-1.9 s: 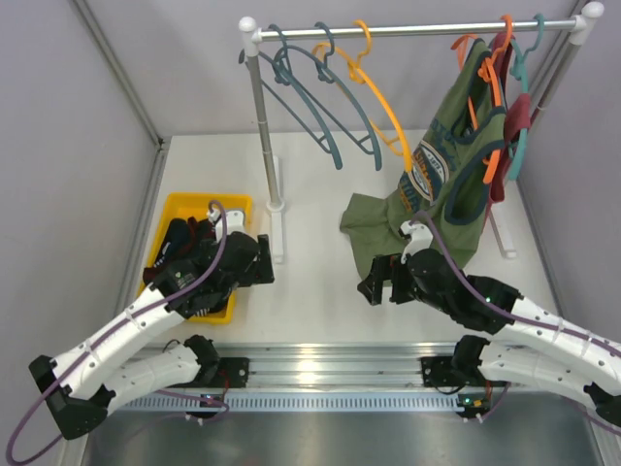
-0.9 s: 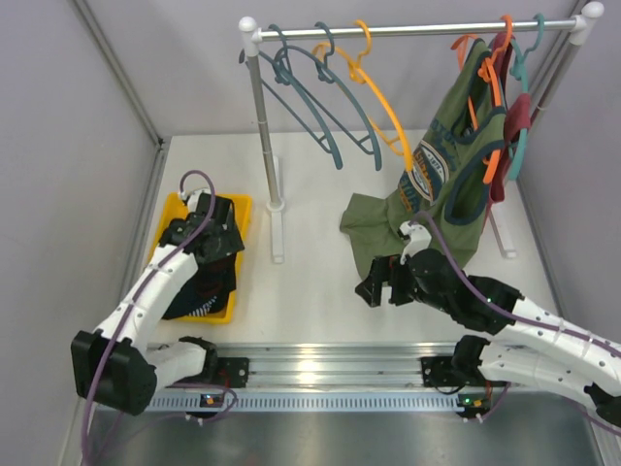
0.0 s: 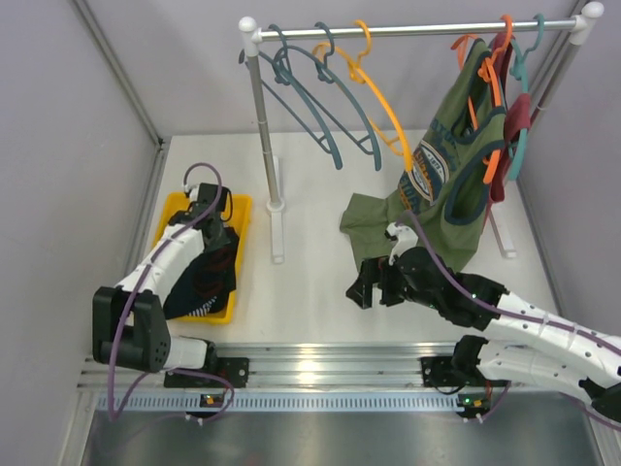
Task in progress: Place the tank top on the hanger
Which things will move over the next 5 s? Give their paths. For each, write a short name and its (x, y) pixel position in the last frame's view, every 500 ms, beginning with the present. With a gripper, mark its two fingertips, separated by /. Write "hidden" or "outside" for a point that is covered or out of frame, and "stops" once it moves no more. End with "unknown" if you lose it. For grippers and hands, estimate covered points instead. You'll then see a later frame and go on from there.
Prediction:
navy tank top with maroon trim: (198, 262) (200, 245) (234, 255) (250, 261) (211, 231) (198, 247) (197, 261) stops
robot's left gripper: (211, 246)/(211, 246) (202, 215)/(202, 215) (246, 228)/(246, 228) (264, 237)/(264, 237) (198, 200)/(198, 200) (188, 246)/(188, 246) (197, 242)/(206, 238) (219, 245)/(235, 243) (216, 247)/(234, 248) (217, 246)/(235, 250) (220, 243)/(220, 243)
robot's right gripper: (348, 292)/(378, 284) (346, 292)/(376, 285) (338, 282)/(366, 274) (334, 279)/(362, 272) (335, 279)/(363, 271) (334, 281)/(362, 273) stops

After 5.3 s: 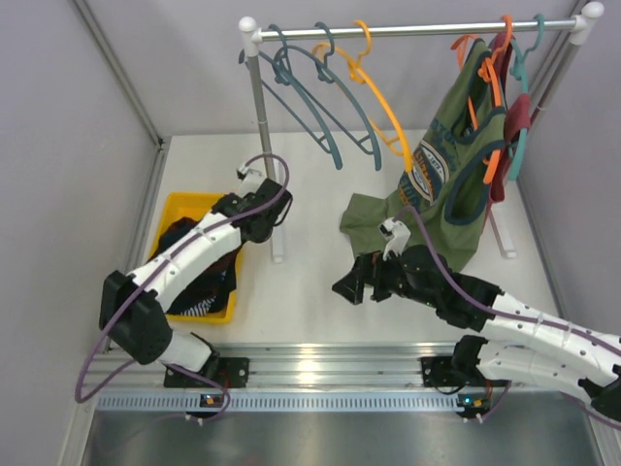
navy tank top with maroon trim: (194, 261) (195, 249) (193, 243) (192, 238) (212, 225) (279, 214) (309, 249) (328, 290) (337, 303) stops
robot's left gripper: (221, 229)/(221, 229) (208, 198)/(208, 198) (199, 184)/(199, 184) (188, 180)/(188, 180) (178, 161)/(178, 161) (176, 106)/(176, 106) (210, 117)/(210, 117) (285, 229)/(285, 229) (358, 314)/(358, 314) (351, 301)/(363, 304) (279, 254)/(295, 249)
robot's right gripper: (334, 286)/(360, 278) (294, 291)/(320, 278) (236, 278)/(264, 261) (220, 263)/(237, 251) (240, 223)/(241, 223) (299, 161)/(299, 160) (341, 190)/(341, 189) (371, 277)/(373, 276) (382, 296)/(404, 294) (383, 289)/(406, 288) (351, 297)/(374, 292)

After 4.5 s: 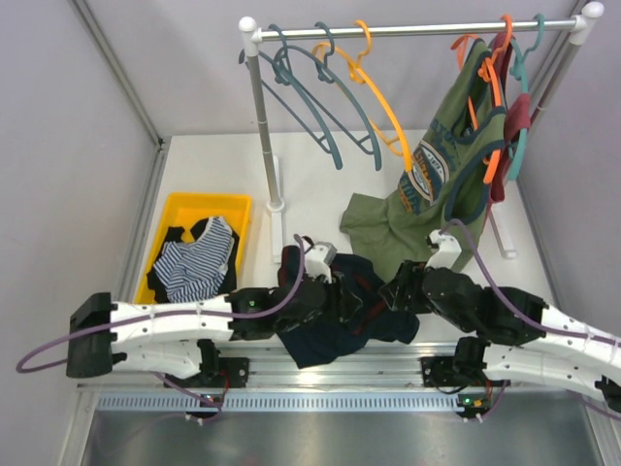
navy tank top with maroon trim: (337, 304) (336, 304) (335, 305) (335, 305) (332, 301) (329, 294) (333, 292) (336, 290) stops
robot's left gripper: (347, 298)/(359, 302) (275, 252)/(291, 247) (281, 242)/(299, 240) (294, 246)/(309, 246) (298, 243)/(298, 243) (260, 181)/(260, 181) (225, 110)/(225, 110) (277, 230)/(277, 230) (307, 289)/(309, 289) (297, 280)/(308, 280) (290, 275)/(302, 275)
robot's right gripper: (381, 289)/(404, 288) (349, 298)/(373, 292) (339, 300)/(363, 294) (343, 301)/(356, 298) (352, 299)/(353, 299) (356, 239)/(356, 239) (393, 147)/(393, 147) (398, 253)/(398, 253) (387, 308)/(388, 308) (377, 280)/(400, 279) (398, 173)/(428, 170)

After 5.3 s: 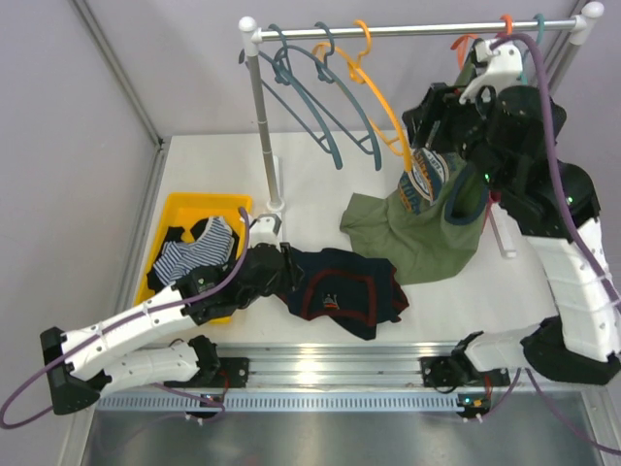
yellow-orange plastic hanger: (369, 95) (369, 95) (369, 95) (367, 95) (371, 89) (385, 78) (402, 112) (425, 210) (418, 256) (413, 276) (404, 286)
robot's left gripper: (289, 273)/(301, 273) (288, 272)/(300, 272) (287, 273)/(300, 273) (287, 273)/(299, 273) (286, 274)/(298, 274) (283, 273)/(296, 274) (282, 273)/(295, 274) (286, 285)/(299, 286) (294, 306)/(313, 309) (295, 299)/(306, 300) (286, 277)/(286, 277)
robot's right gripper: (405, 114)/(437, 111) (368, 106)/(391, 99) (364, 111)/(380, 105) (370, 110)/(373, 109) (373, 106)/(375, 105) (388, 96)/(391, 95) (406, 122)/(408, 122) (434, 227)/(437, 226) (431, 282)/(433, 282) (428, 291)/(430, 290) (421, 300)/(423, 299)

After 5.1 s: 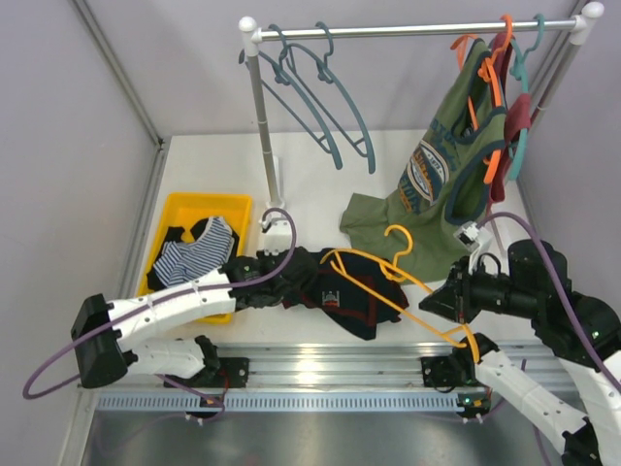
yellow-orange plastic hanger: (402, 287) (387, 298) (369, 291) (342, 291) (318, 287) stops
robot's left gripper: (285, 274)/(285, 274) (290, 273)/(290, 273) (293, 271)/(293, 271) (292, 269)/(292, 269) (291, 269)/(295, 270) (285, 261)/(299, 264) (304, 260)/(317, 264) (311, 265)/(311, 266) stops
robot's right gripper: (420, 302)/(422, 301) (406, 311)/(407, 310) (386, 305)/(387, 304) (359, 306)/(359, 305) (333, 299)/(334, 298) (331, 299)/(332, 298) (330, 299)/(331, 297) (330, 300)/(331, 298) (343, 284)/(360, 276) (369, 293)/(383, 291) (368, 299)/(378, 297)

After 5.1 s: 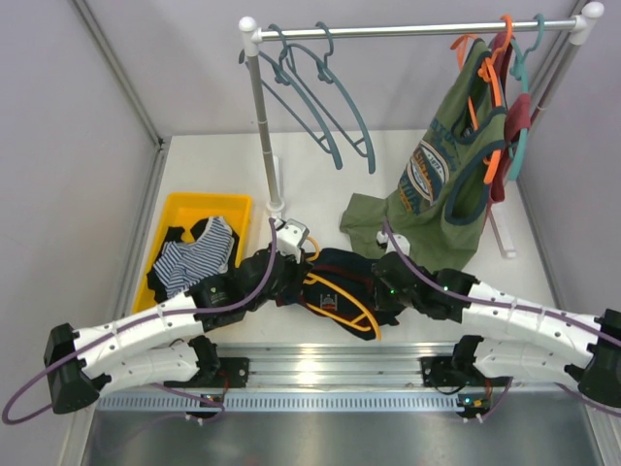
yellow-orange plastic hanger: (317, 287) (317, 287) (317, 287) (315, 281) (311, 271) (313, 271) (327, 278) (332, 278) (335, 275) (336, 269) (337, 265)
robot's left gripper: (310, 264)/(310, 264) (309, 264)/(310, 264) (310, 264)/(310, 265) (304, 258)/(304, 259) (300, 248)/(300, 248) (304, 248)/(304, 248) (322, 256)/(322, 256) (331, 255)/(332, 255) (332, 249)/(332, 250) (333, 242)/(333, 242) (335, 233)/(335, 233)
robot's right gripper: (370, 298)/(375, 297) (370, 300)/(382, 298) (372, 301)/(376, 300) (387, 298)/(388, 298) (391, 298)/(391, 298) (384, 287)/(385, 287) (373, 259)/(373, 259) (368, 250)/(369, 250) (362, 249)/(383, 241) (363, 280)/(378, 262) (362, 277)/(363, 275)

